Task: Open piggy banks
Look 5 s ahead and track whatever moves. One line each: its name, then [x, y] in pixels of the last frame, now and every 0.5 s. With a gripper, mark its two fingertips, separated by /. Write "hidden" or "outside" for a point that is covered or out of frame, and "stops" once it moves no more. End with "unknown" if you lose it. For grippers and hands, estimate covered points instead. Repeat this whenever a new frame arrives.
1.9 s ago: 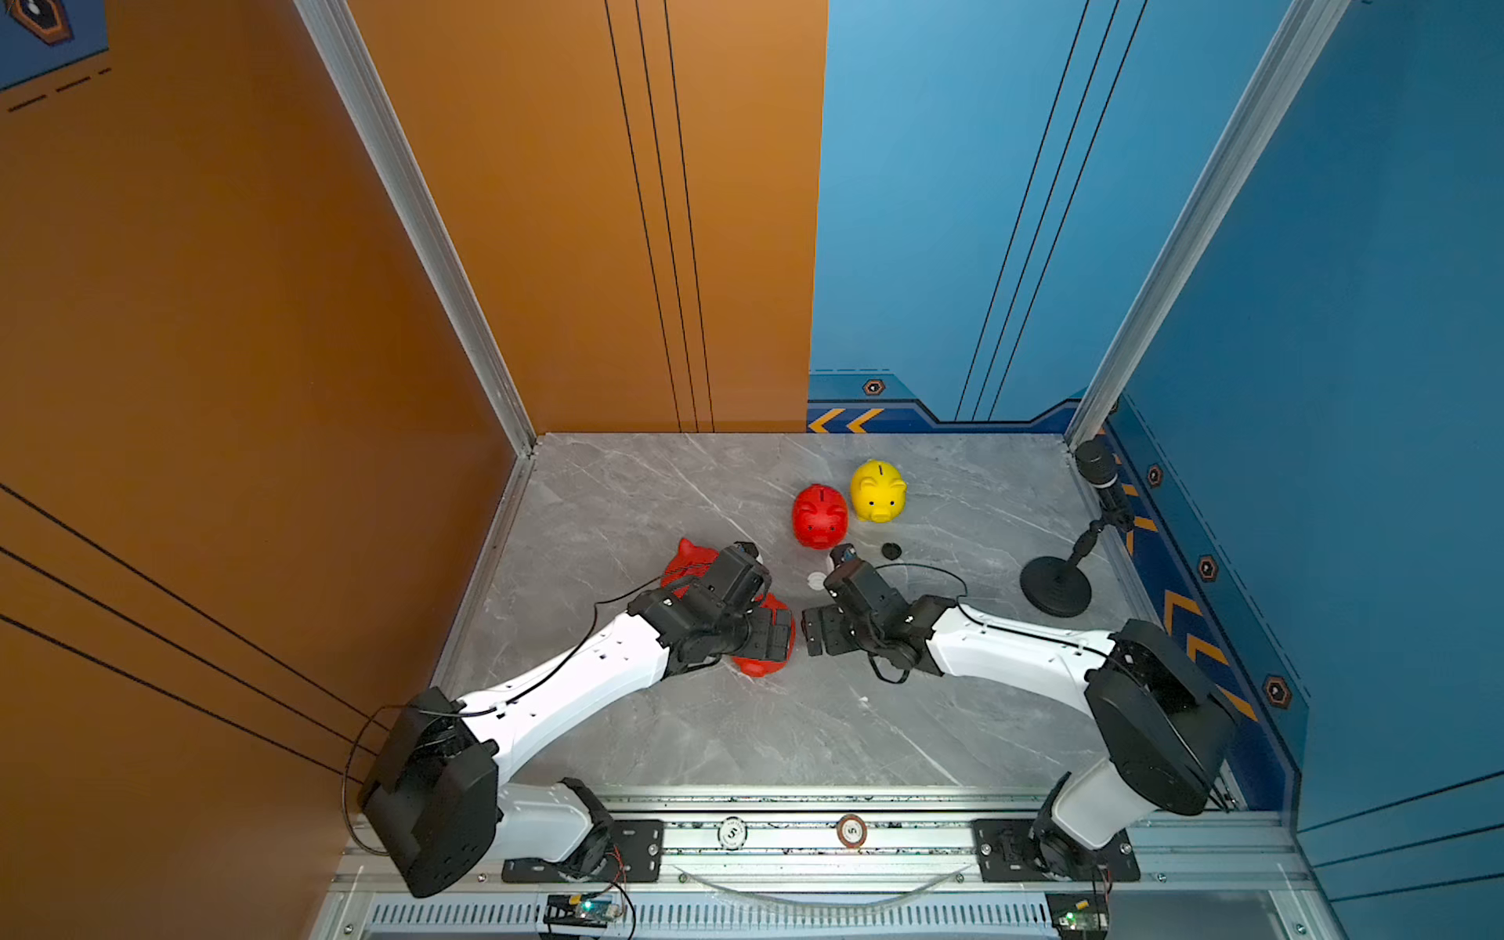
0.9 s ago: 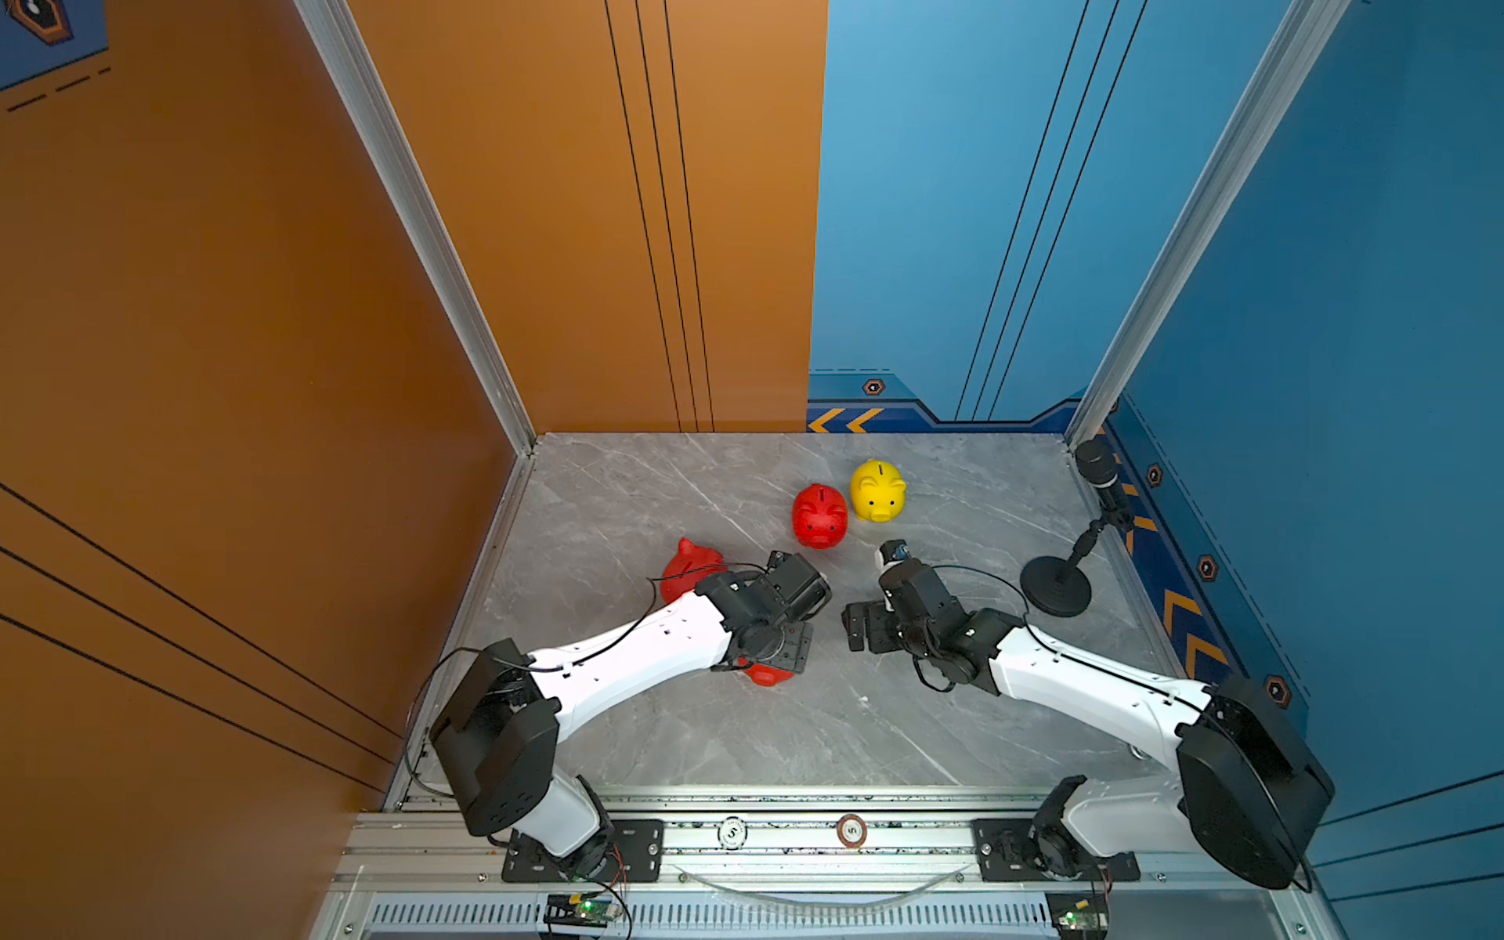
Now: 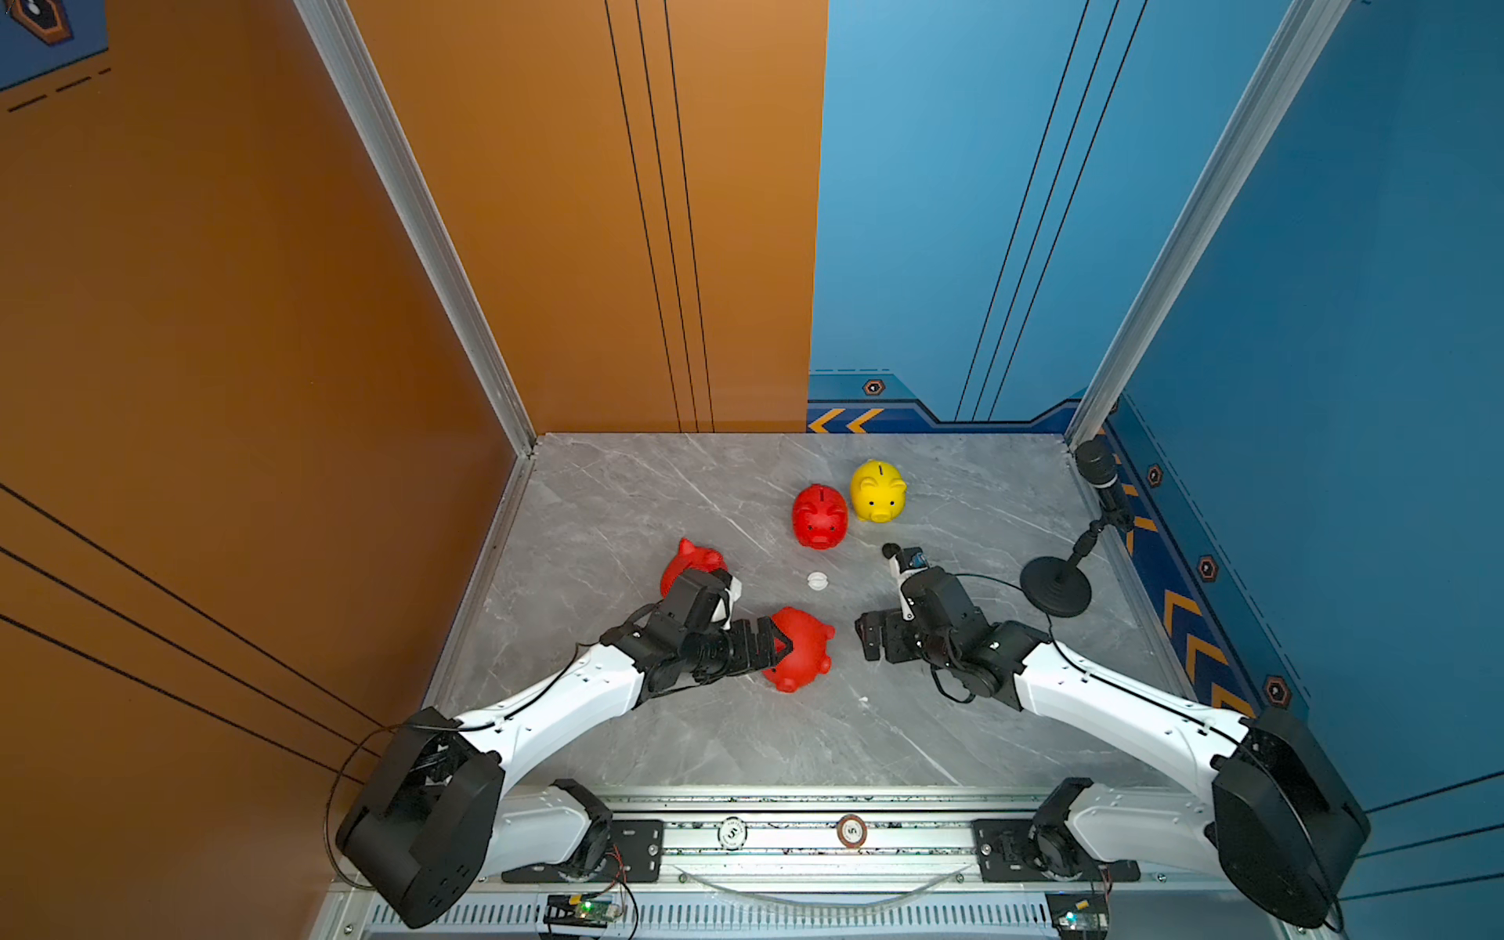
robot's left gripper: [743, 659]/[790, 645] [742, 655]/[788, 645] [736, 625]/[783, 620] [746, 627]/[796, 625] [751, 626]/[799, 625] [758, 627]/[802, 631] [767, 631]/[807, 639] [767, 632]/[805, 638] [763, 625]/[803, 630] [760, 618]/[801, 623] [757, 612]/[798, 618]
robot's right gripper: [858, 625]/[913, 616] [836, 650]/[890, 638] [817, 644]/[870, 632] [801, 657]/[854, 643] [819, 649]/[868, 640] [828, 664]/[844, 658] [814, 659]/[824, 655] [805, 664]/[814, 661] [801, 655]/[808, 654] [795, 651]/[799, 651] [791, 643]/[791, 643]

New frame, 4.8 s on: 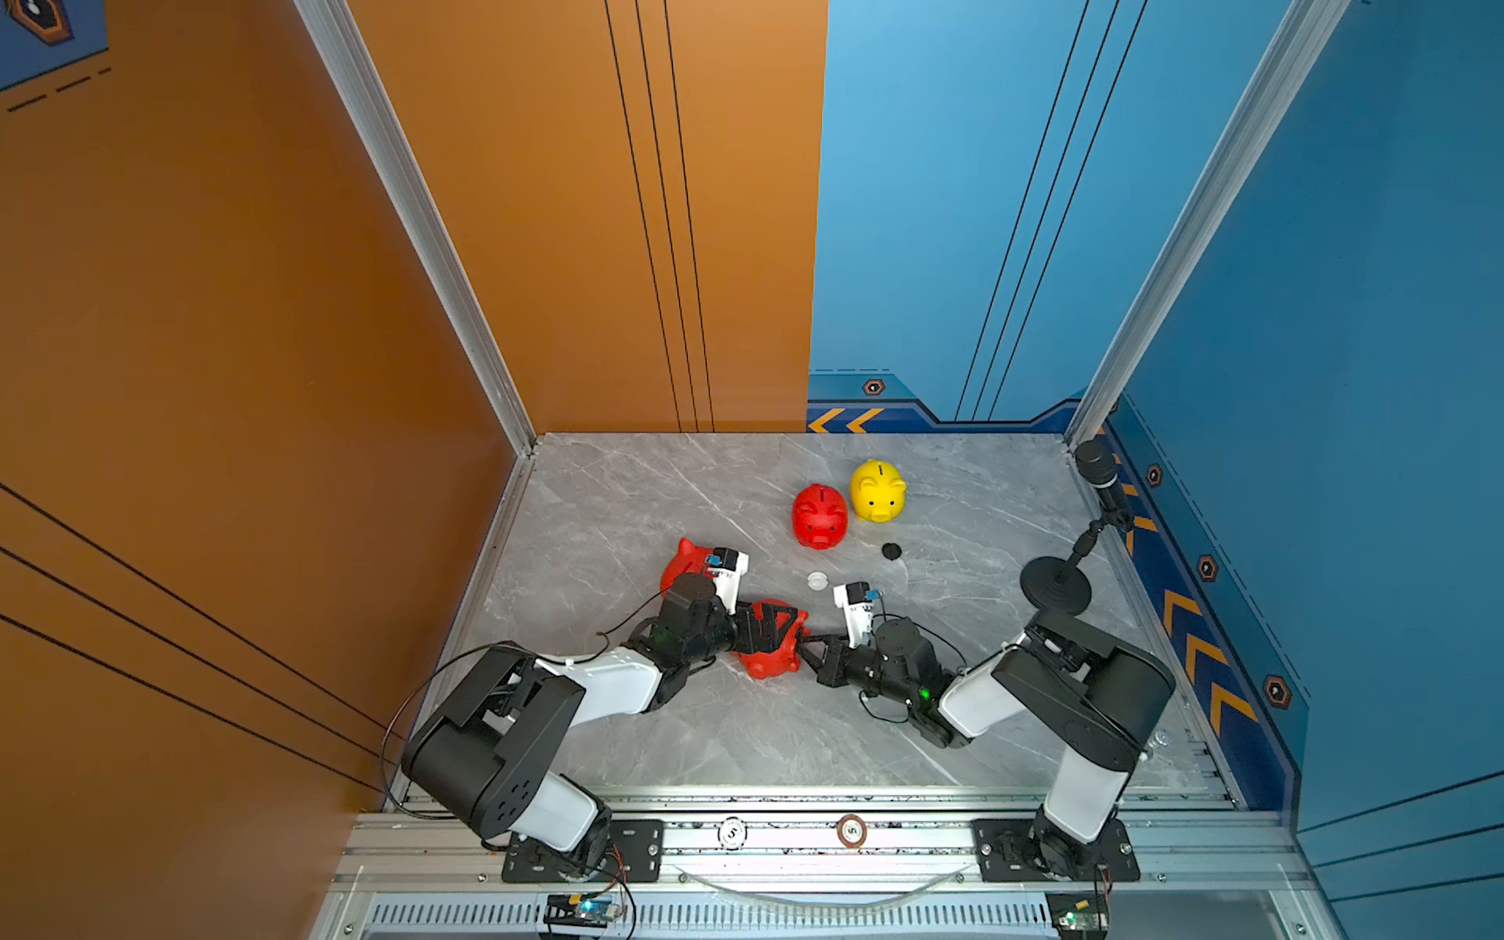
red piggy bank: [766, 642] [775, 648] [782, 659] [786, 671] [786, 677] [785, 681] [779, 679] [755, 689] [752, 700] [754, 712] [761, 711]
black round plug: hidden hidden hidden [811, 689] [821, 689] [838, 691] [860, 672] hidden hidden hidden hidden
robot's left gripper: [757, 613]/[799, 618] [763, 615]/[803, 623] [775, 633]/[810, 641] [780, 640]/[812, 649] [777, 650]/[808, 656] [775, 650]/[808, 654] [761, 643]/[797, 644] [720, 644]/[765, 642] [702, 660]/[750, 657] stops
robot's right gripper: [791, 644]/[792, 644] [797, 651]/[797, 650] [805, 671]/[806, 670] [808, 683]/[809, 681] [808, 695]/[809, 693] [838, 696]/[839, 694] [861, 666]/[862, 665] [825, 647]/[832, 643] [779, 719]/[795, 699] [779, 754]/[798, 731] [757, 756]/[780, 736]

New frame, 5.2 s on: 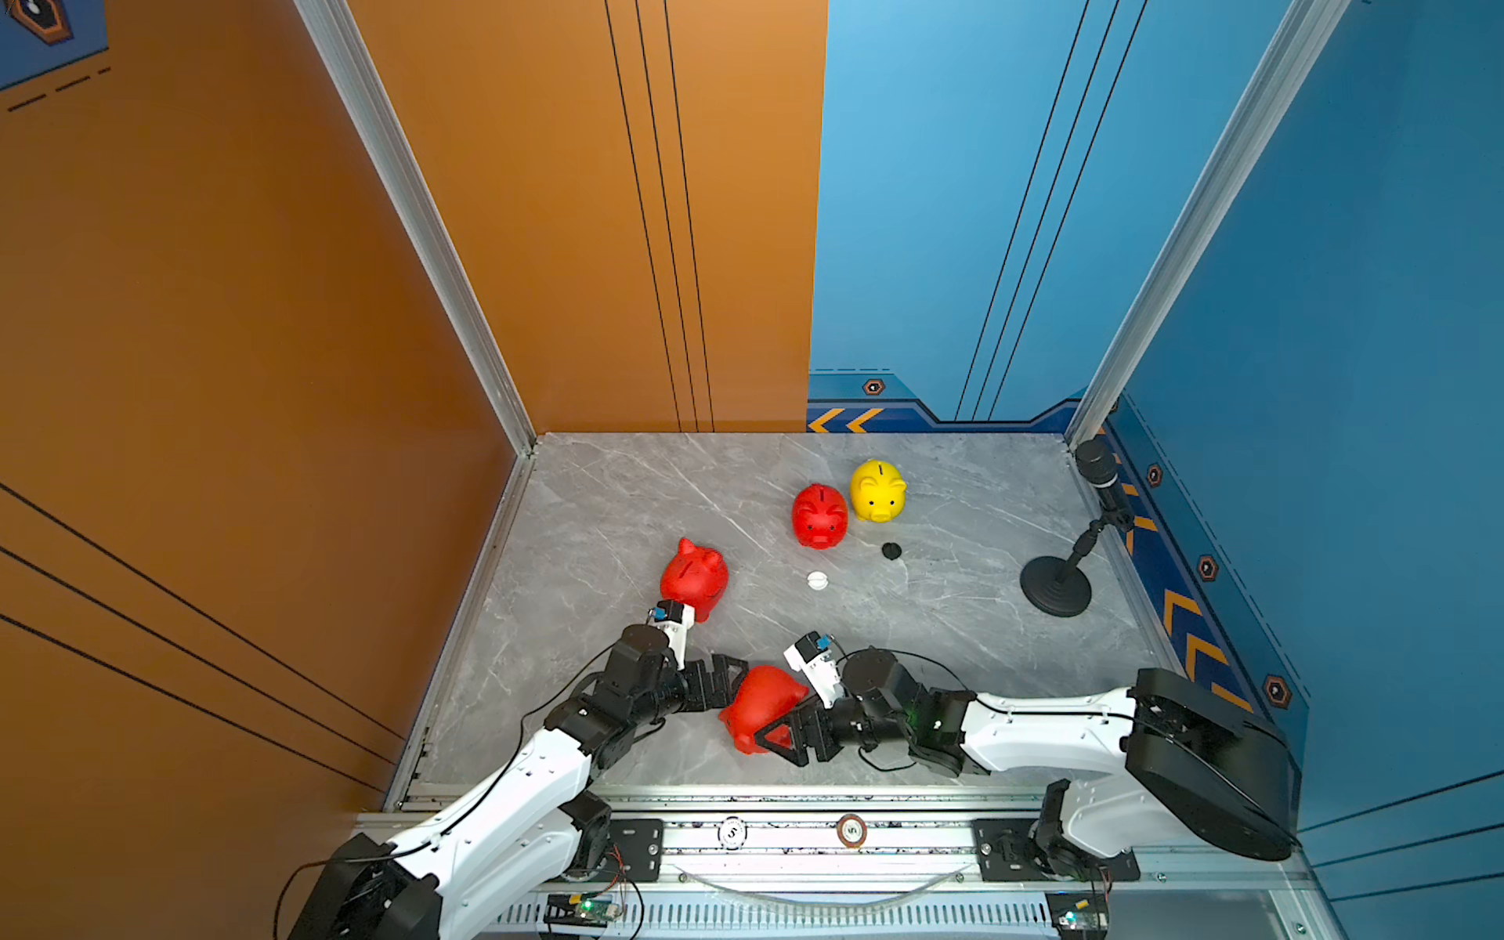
red piggy bank: [764, 710] [755, 729] [734, 734] [713, 740] [722, 711] [735, 678] [747, 660] [754, 660] [756, 658] [749, 656] [738, 665]
robot's left gripper: [699, 670]/[746, 667] [698, 674]/[744, 671] [697, 677]/[743, 673] [684, 671]/[731, 662] [647, 674]/[695, 654] [688, 669]/[726, 655] [714, 664]/[749, 653] [722, 660]/[756, 650] [725, 652]/[760, 643] [722, 641]/[755, 630] [692, 635]/[725, 620]
robot's right gripper: [758, 736]/[785, 718] [754, 726]/[781, 708] [727, 743]/[744, 729] [709, 735]/[722, 727] [720, 707]/[736, 700] [777, 653]/[795, 652] [781, 680]/[801, 678] [779, 664]/[801, 659] [755, 666]/[773, 663] [745, 658]/[760, 659] [741, 662]/[754, 664]

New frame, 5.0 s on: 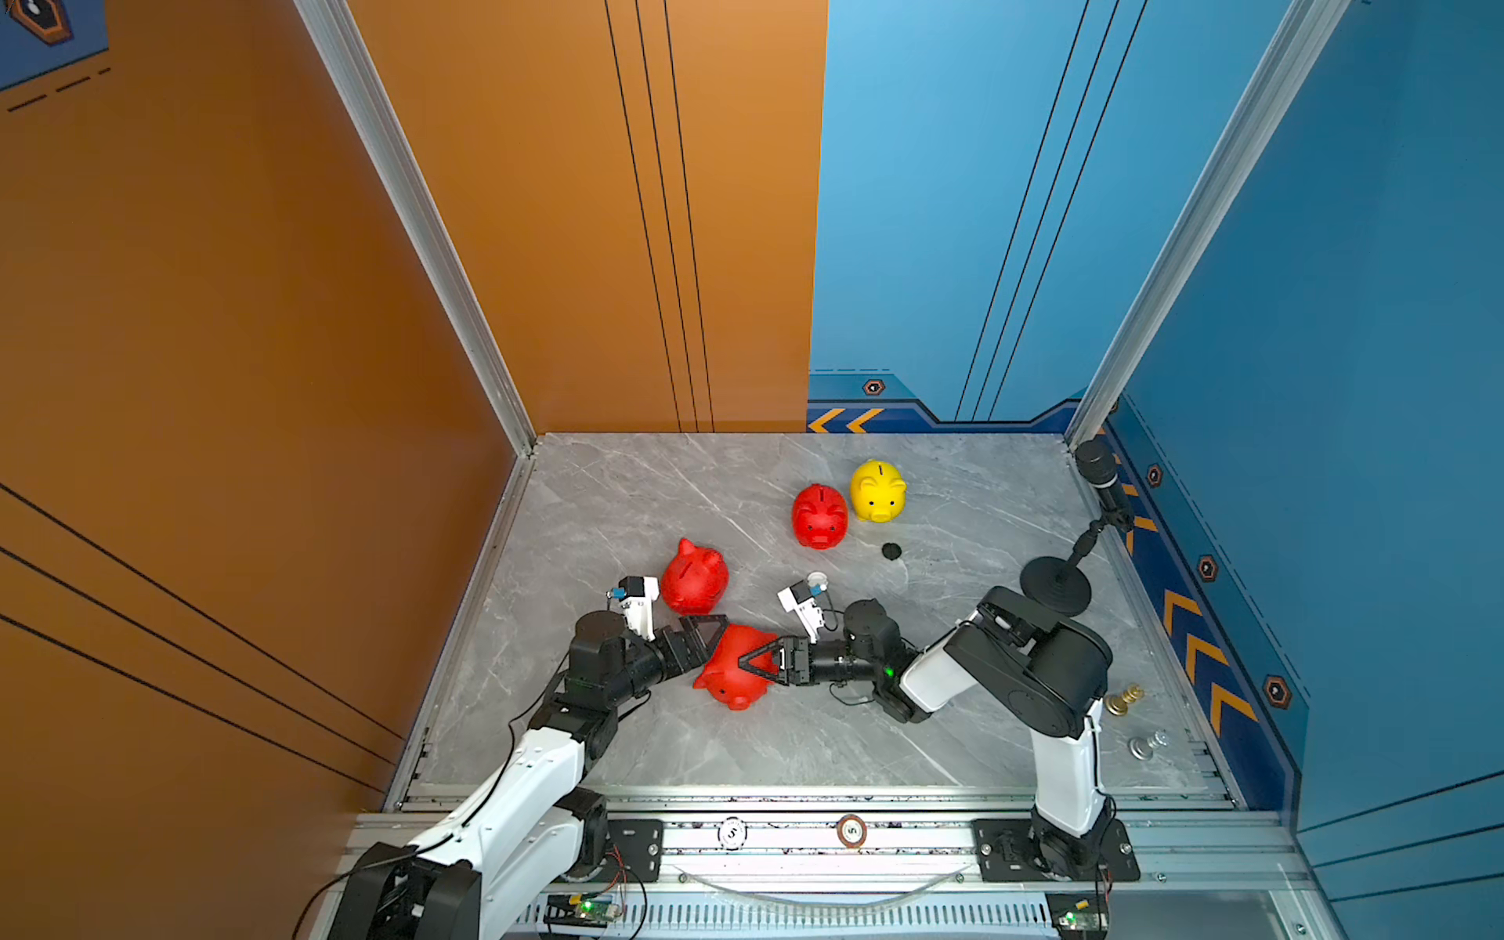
red piggy bank: [738, 665] [740, 665] [743, 660] [745, 656] [769, 660] [794, 664] [814, 668] [821, 670] [827, 673] [831, 671] [827, 656]
robot's left gripper: [692, 635]/[725, 620] [691, 671]/[720, 650] [701, 672]/[726, 649] [709, 664]/[730, 645] [731, 643]/[747, 632] [764, 622]/[789, 614] [800, 629]/[838, 648] [802, 646]/[842, 679] [798, 657]/[845, 698] [802, 658]/[856, 693] [807, 652]/[865, 678]
robot's right gripper: [741, 662]/[754, 664] [742, 659]/[754, 662] [744, 654]/[755, 658] [748, 648]/[759, 653] [797, 607]/[815, 617] [832, 629]/[868, 626] [871, 670]/[922, 663] [847, 705]/[898, 692] [868, 667]/[922, 661] [894, 648]/[949, 645] [897, 648]/[952, 646]

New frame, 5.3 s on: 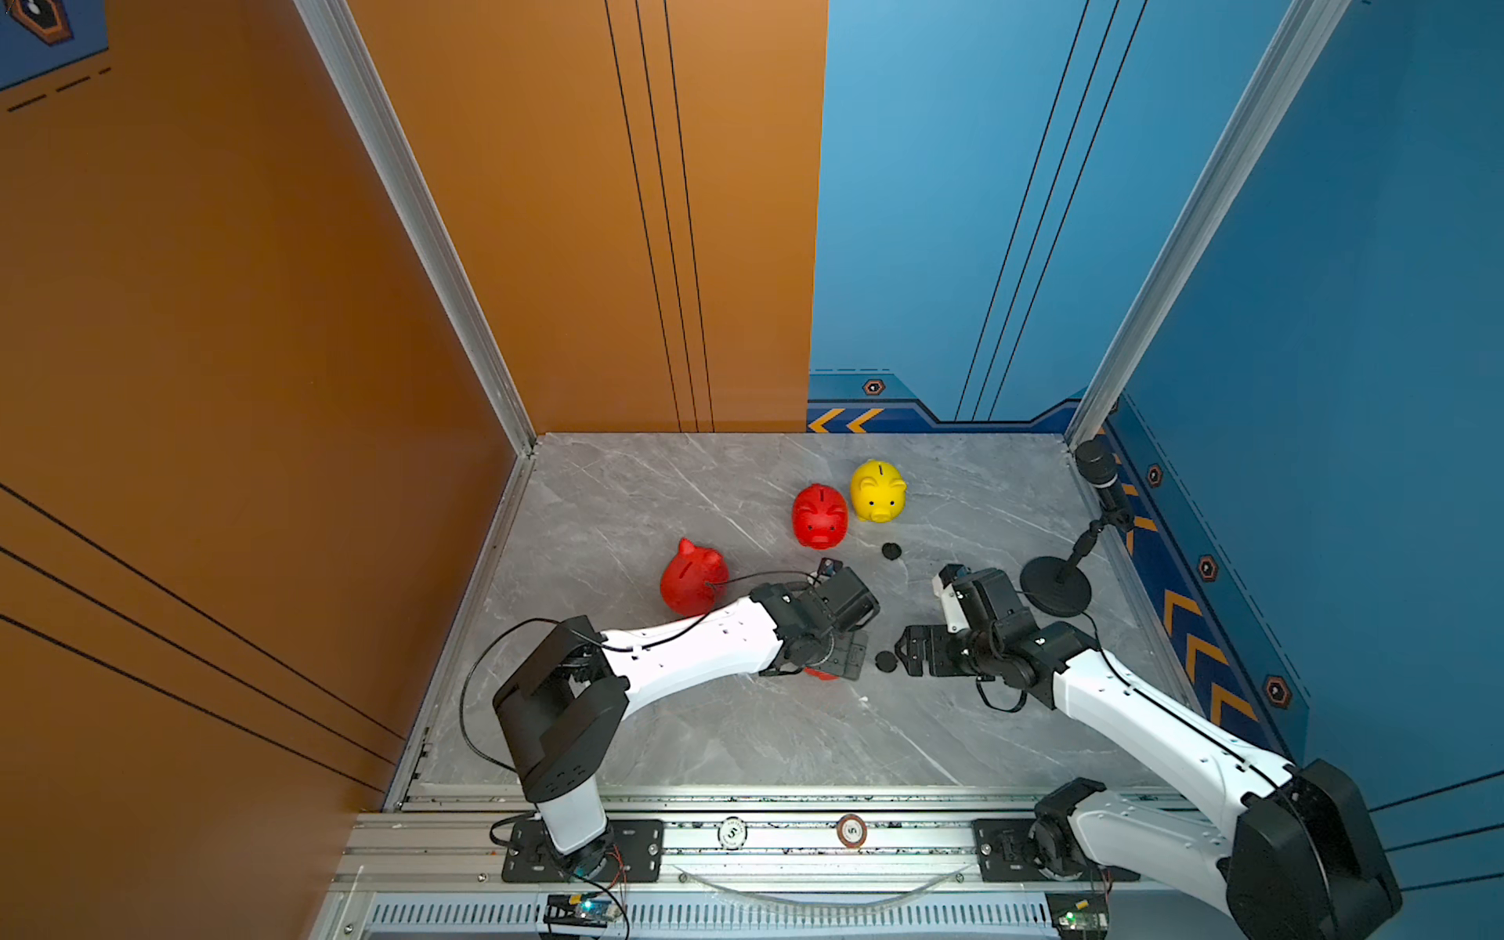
red piggy bank: [825, 646] [798, 599] [772, 552] [760, 532] stops
red piggy bank: [693, 576] [690, 575] [687, 574] [685, 571] [684, 569] [684, 569] [684, 569] [684, 569] [684, 569] [695, 593] [705, 609]
black round plug: [886, 660] hidden hidden hidden hidden hidden hidden [773, 597] stops
robot's left gripper: [790, 636]/[849, 652] [721, 603]/[777, 611] [735, 561]/[787, 569] [735, 538]/[787, 544] [708, 556]/[765, 558] [657, 613]/[718, 611] [630, 621]/[690, 611] [638, 563]/[695, 548] [662, 515]/[710, 500] [719, 542]/[767, 532] [755, 565]/[808, 566]
robot's right gripper: [897, 649]/[952, 648] [888, 659]/[937, 656] [885, 685]/[920, 676] [880, 670]/[909, 663] [863, 659]/[882, 652] [789, 617]/[806, 609] [757, 611]/[790, 594] [781, 626]/[831, 600] [824, 635]/[878, 611] [860, 617]/[915, 599] [871, 616]/[926, 599]

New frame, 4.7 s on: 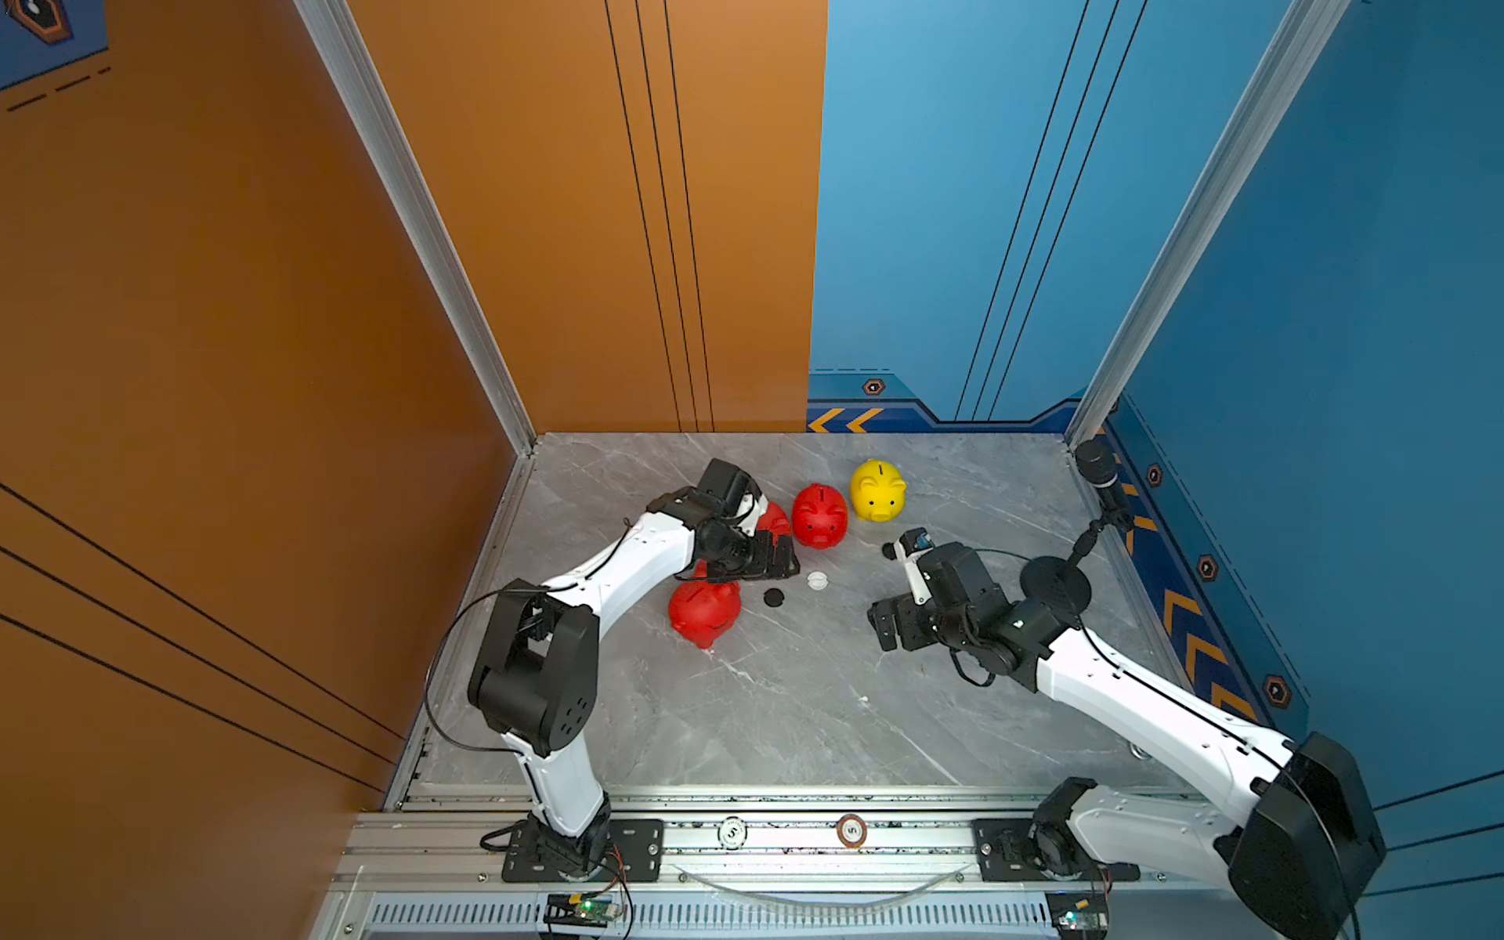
red piggy bank: [703, 609] [707, 609] [714, 617] [745, 653] [757, 663] [745, 658] [745, 663] [745, 668] [744, 671] [743, 674] [763, 672]
robot's left gripper: [747, 571]/[797, 567] [720, 553]/[774, 550] [703, 572]/[754, 565] [787, 625]/[839, 634] [723, 624]/[779, 626] [681, 655]/[742, 653] [702, 636]/[766, 642] [708, 639]/[771, 651] [705, 647]/[767, 661] [719, 658]/[779, 678] [719, 668]/[769, 685]
robot's right gripper: [870, 615]/[926, 598] [866, 621]/[920, 602] [867, 627]/[920, 605] [872, 622]/[925, 602] [819, 641]/[868, 612] [777, 662]/[823, 628] [824, 638]/[874, 615] [835, 638]/[886, 618] stops

